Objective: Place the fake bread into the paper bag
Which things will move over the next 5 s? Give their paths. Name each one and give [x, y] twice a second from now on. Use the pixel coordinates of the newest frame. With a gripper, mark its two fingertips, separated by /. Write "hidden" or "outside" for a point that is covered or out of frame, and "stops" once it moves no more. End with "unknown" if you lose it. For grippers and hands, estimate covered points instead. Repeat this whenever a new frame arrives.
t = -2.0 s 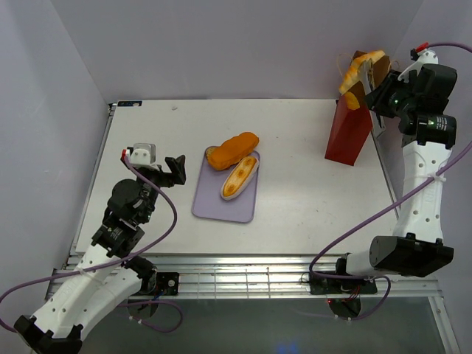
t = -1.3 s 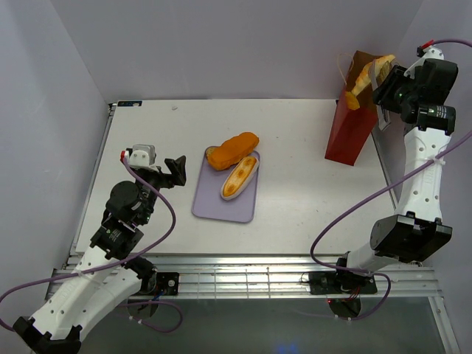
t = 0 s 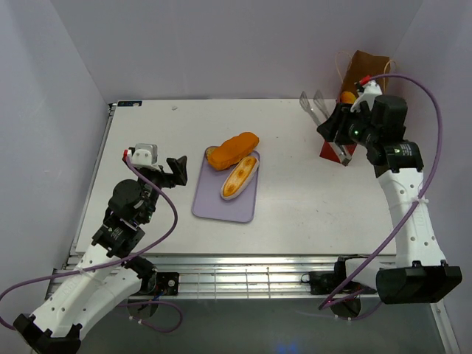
metal tongs: [327, 126] [276, 167] [270, 189] [266, 190] [264, 192] [264, 193] [263, 195] [261, 198] [262, 197] [264, 197] [267, 197]
robot's right gripper: [319, 128]/[330, 128] [270, 171]/[280, 169] [263, 191]/[274, 191] [259, 193]/[270, 194] [258, 193]/[268, 195] [257, 194]/[268, 198] [255, 196]/[266, 200] [255, 198]/[262, 201] [256, 198]/[261, 200] [259, 197]/[262, 198] [262, 199]/[265, 200]

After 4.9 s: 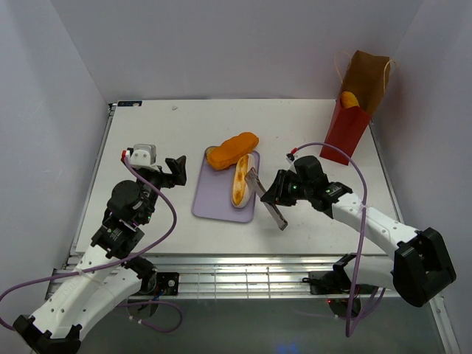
metal tongs: [266, 198] [269, 197] [270, 191] [273, 190] [279, 195] [276, 196] [274, 197] [271, 198] [270, 199] [269, 198] [268, 190]
robot's right gripper: [262, 199]/[264, 200] [264, 198]/[267, 198] [263, 191]/[268, 191] [267, 190]/[277, 191] [273, 196]/[284, 198] [270, 196]/[281, 199] [268, 197]/[279, 200] [266, 198]/[277, 201] [264, 199]/[274, 202] [263, 197]/[273, 200] [264, 193]/[270, 196]

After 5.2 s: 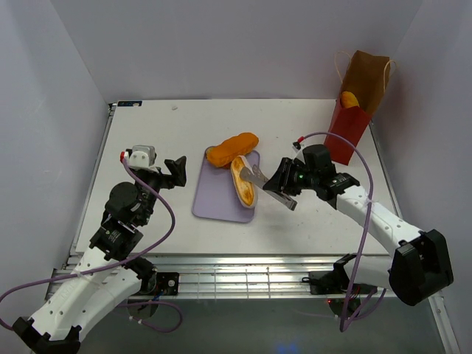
oval white bread with toasted top: [244, 181] [252, 152] [298, 101] [346, 76] [362, 69] [365, 68] [362, 74] [357, 80] hidden hidden hidden
metal tongs: [267, 187] [278, 160] [323, 121] [366, 99] [381, 89] [384, 86] [384, 85] [385, 86] [384, 88] [353, 105] [315, 151]
robot's right gripper: [264, 187]/[270, 189] [275, 161]/[280, 163] [320, 119]/[325, 122] [365, 97]/[369, 101] [380, 89]/[384, 93] [381, 85]/[385, 92] [382, 84]/[388, 92] [383, 83]/[389, 92] [380, 85]/[386, 93] [348, 105]/[357, 108] [307, 157]/[316, 158]

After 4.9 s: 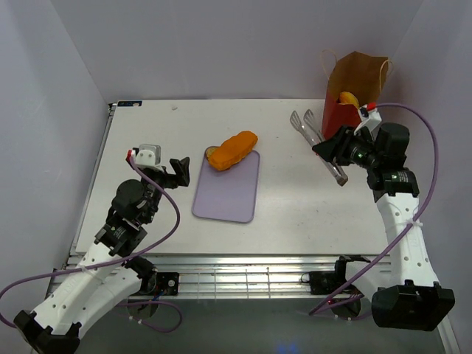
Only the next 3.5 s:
metal tongs: [319, 145] [301, 174] [293, 186] [291, 189] [286, 197] stops
robot's right gripper: [314, 147]/[323, 147] [293, 183]/[303, 182] [286, 188]/[297, 187] [283, 192]/[296, 191] [278, 199]/[294, 198] [277, 192]/[295, 190] [282, 162]/[303, 158] [288, 159]/[312, 155]

